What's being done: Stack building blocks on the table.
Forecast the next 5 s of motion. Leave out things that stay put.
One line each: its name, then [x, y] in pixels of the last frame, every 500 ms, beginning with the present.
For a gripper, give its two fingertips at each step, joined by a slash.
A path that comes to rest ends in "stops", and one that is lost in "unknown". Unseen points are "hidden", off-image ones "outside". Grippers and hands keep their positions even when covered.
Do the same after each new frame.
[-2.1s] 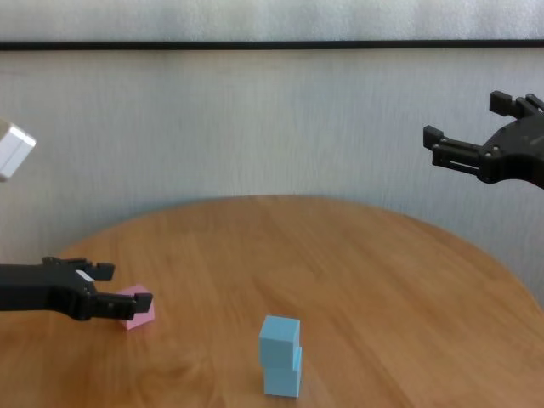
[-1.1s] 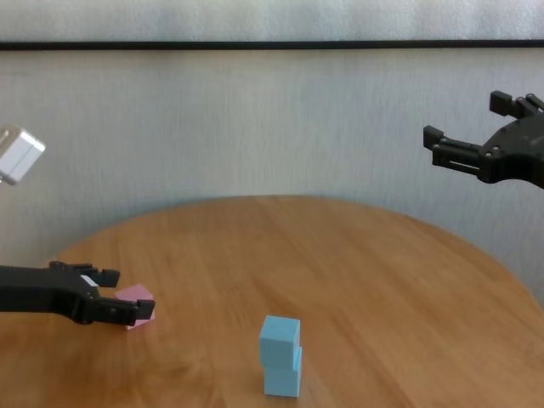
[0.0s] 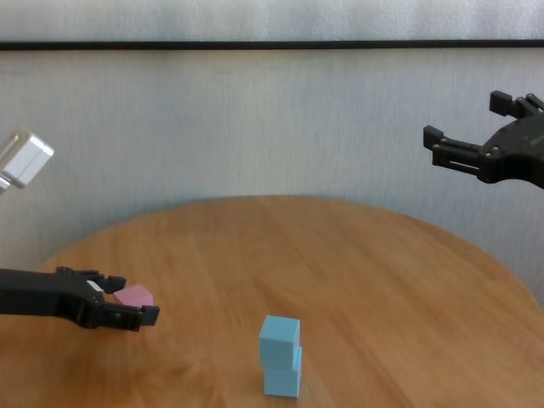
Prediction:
pink cube: [135, 307] [135, 307] [135, 307] [136, 307] [136, 308] [139, 303] [160, 269] [204, 231] [253, 245] [283, 289] [289, 311]
robot's left gripper: [132, 279]/[163, 307] [132, 280]/[163, 308] [133, 280]/[163, 307] [136, 282]/[161, 305] [140, 286]/[156, 300] [145, 280]/[157, 291] [165, 242]/[178, 254] [209, 201]/[220, 215] [260, 213]/[271, 230] [293, 255]/[303, 275] [302, 278]/[312, 298]

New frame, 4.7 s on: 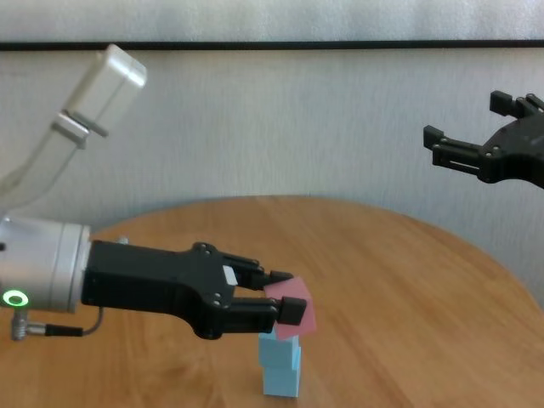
pink cube: [291, 308] [288, 314] [284, 313] [280, 312] [279, 311] [284, 307] [284, 306] [282, 309] [280, 312] stops
robot's left gripper: [299, 267]/[309, 287] [302, 280]/[311, 301] [301, 281]/[310, 302] [295, 280]/[304, 302] [295, 282]/[302, 304] [302, 280]/[308, 302] [300, 277]/[306, 298] [298, 280]/[303, 301] stops

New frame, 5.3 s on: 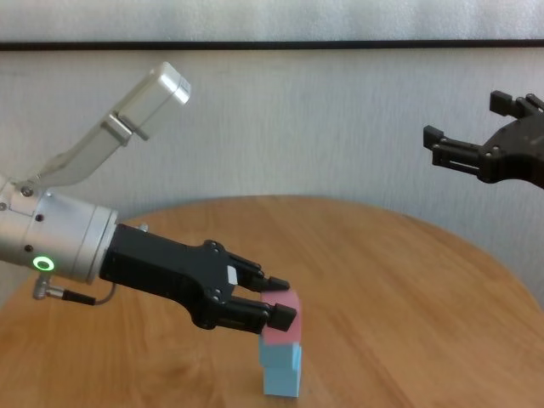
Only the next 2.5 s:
robot's left gripper: [298, 282]/[305, 307] [298, 271]/[308, 313] [295, 217]/[314, 262] [234, 107]/[272, 140] [172, 106]/[219, 132] [146, 129]/[196, 150]

